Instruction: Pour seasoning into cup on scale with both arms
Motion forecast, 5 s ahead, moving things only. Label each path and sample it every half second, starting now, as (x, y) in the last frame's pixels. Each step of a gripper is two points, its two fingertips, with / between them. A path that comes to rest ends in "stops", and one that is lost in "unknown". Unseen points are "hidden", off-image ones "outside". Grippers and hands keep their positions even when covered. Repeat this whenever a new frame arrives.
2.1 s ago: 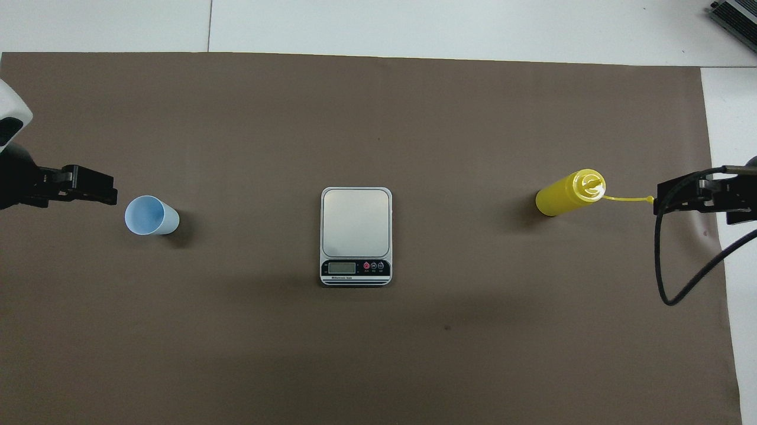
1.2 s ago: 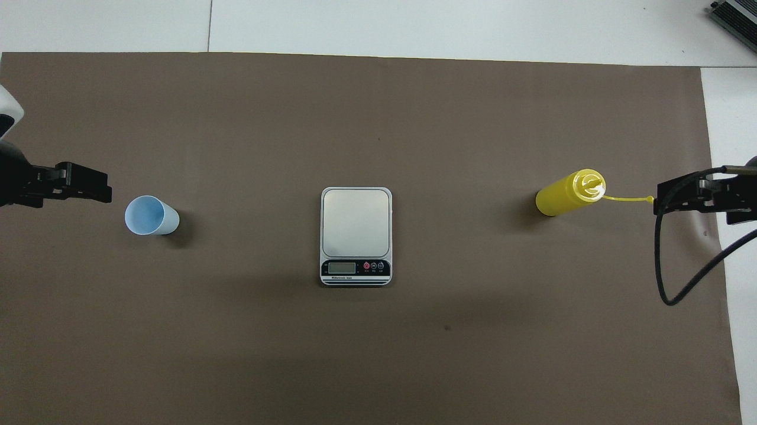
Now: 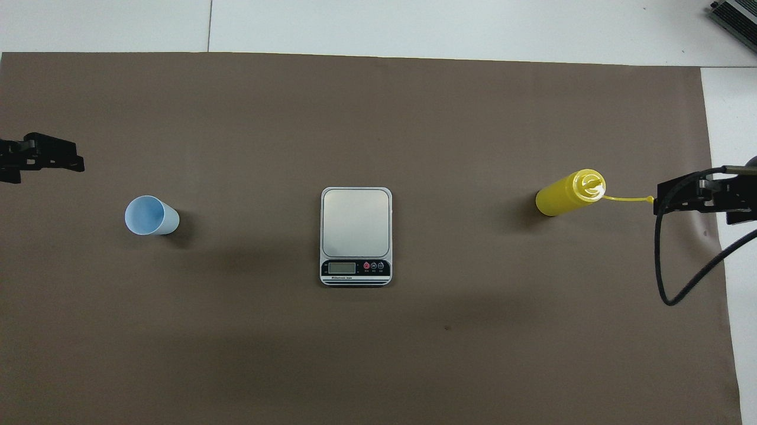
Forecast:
light blue cup: (151, 216) (151, 216) (151, 216) (151, 216) (151, 216) (150, 216) (133, 192) (164, 175) (233, 180) (294, 190) (349, 207)
robot's left gripper: (98, 174)/(45, 186) (129, 204)/(82, 215) (137, 215)/(91, 226) (145, 218)/(101, 229) (153, 219)/(113, 229) (138, 222)/(133, 223) (114, 195)/(113, 195) (145, 179)/(143, 179) (231, 187)/(229, 187) (295, 197)/(293, 197) (333, 210)/(332, 211)

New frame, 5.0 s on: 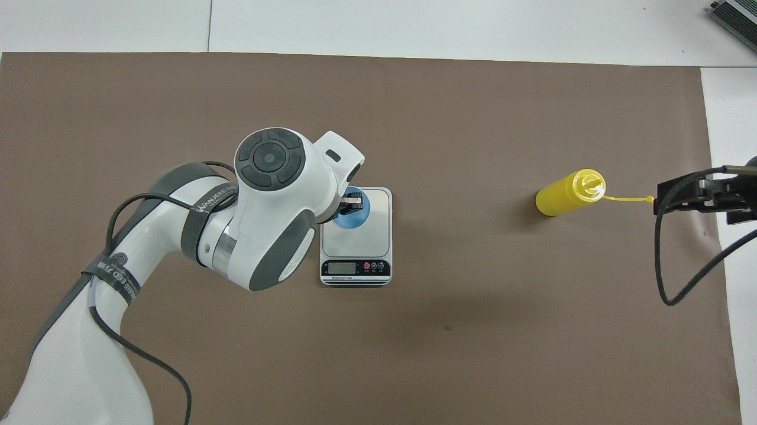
robot's left gripper: (333, 211)/(332, 211) (337, 219)/(335, 219) (340, 217)/(333, 217) (334, 199)/(290, 202) (254, 182)/(199, 184) (159, 190)/(98, 187) (111, 194)/(46, 191) (105, 198)/(38, 195) (97, 195)/(31, 193) (99, 203)/(33, 201) (88, 203)/(22, 203)
robot's right gripper: (731, 217)/(661, 209) (731, 217)/(661, 209) (730, 220)/(661, 212) (728, 218)/(658, 210) (722, 214)/(654, 211) (714, 200)/(656, 210) (705, 205)/(662, 228) (694, 205)/(663, 235) (657, 192)/(634, 227) (613, 179)/(592, 215) (583, 177)/(562, 208)

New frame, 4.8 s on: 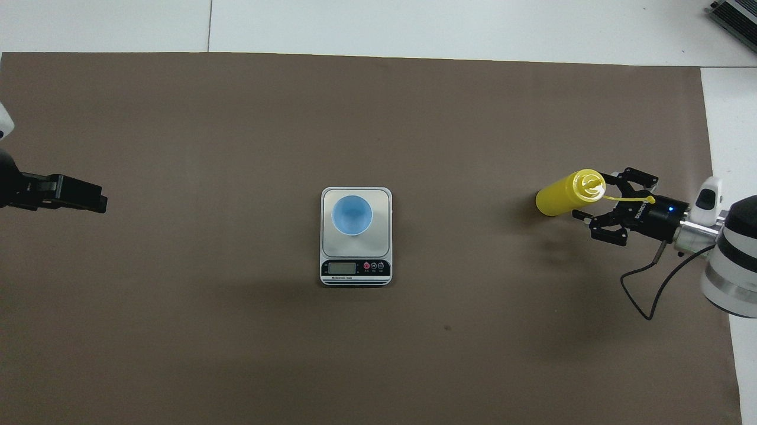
yellow squeeze bottle: (571, 192) (570, 192) (571, 188) (571, 184) (589, 168) (576, 141) (557, 135) (546, 140) (536, 143) (535, 132) (492, 131)
robot's right gripper: (590, 176)/(569, 209) (571, 173)/(551, 204) (565, 172)/(549, 197) (571, 159)/(558, 181) (576, 146)/(566, 167) (566, 128)/(554, 150) (559, 126)/(546, 149) (542, 132)/(533, 157) (537, 128)/(532, 154) (525, 110)/(524, 136) (466, 122)/(471, 147)

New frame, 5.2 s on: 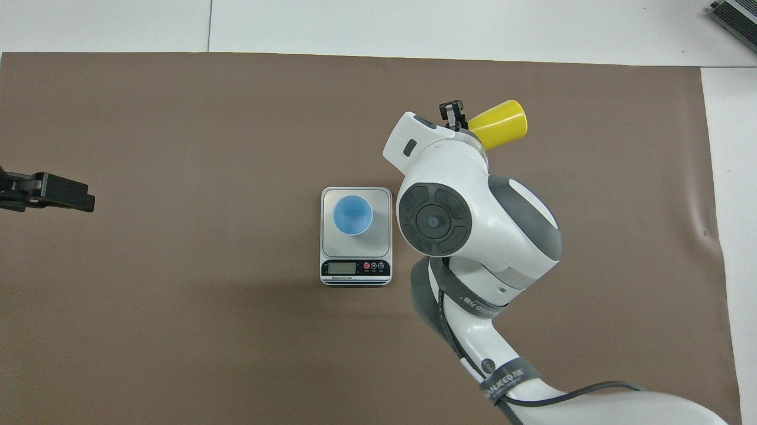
yellow squeeze bottle: (473, 132) (430, 156) (417, 166) (416, 170) (416, 170) (412, 166) (423, 161) (452, 151) (484, 135) (568, 144) (582, 173)
robot's right gripper: (455, 124)/(461, 148) (419, 144)/(427, 166) (410, 156)/(420, 176) (409, 160)/(420, 179) (409, 159)/(420, 179) (404, 153)/(415, 173) (413, 150)/(420, 173) (446, 138)/(441, 163) (517, 124)/(503, 149) (562, 146)/(548, 166) (587, 179)/(574, 197)

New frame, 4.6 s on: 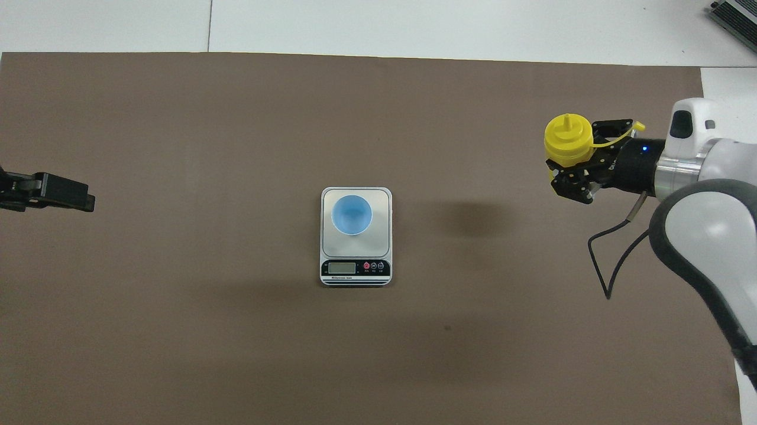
yellow squeeze bottle: (570, 146) (584, 178) (594, 201) (590, 204) (581, 211) (576, 217) stops
robot's right gripper: (565, 150)/(551, 170) (587, 184)/(574, 201) (581, 190)/(567, 206) (575, 194)/(561, 210) (571, 201)/(556, 218) (582, 195)/(554, 227) (580, 203)/(553, 234) (607, 219)/(583, 254) (661, 209)/(639, 250) (700, 192)/(670, 234) (689, 183)/(641, 213)

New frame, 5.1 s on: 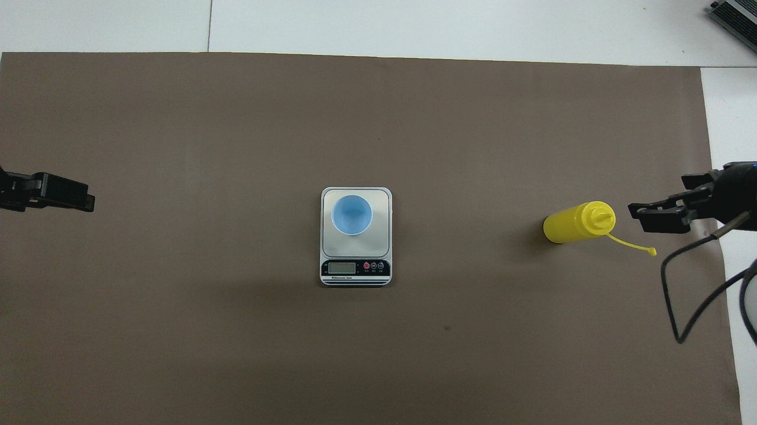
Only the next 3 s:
robot's right gripper: (685, 184)/(632, 209) (704, 165)/(638, 172) (692, 195)/(627, 195) (673, 213)/(612, 211) (670, 217)/(609, 213) (668, 217)/(607, 214) (677, 217)/(615, 213)

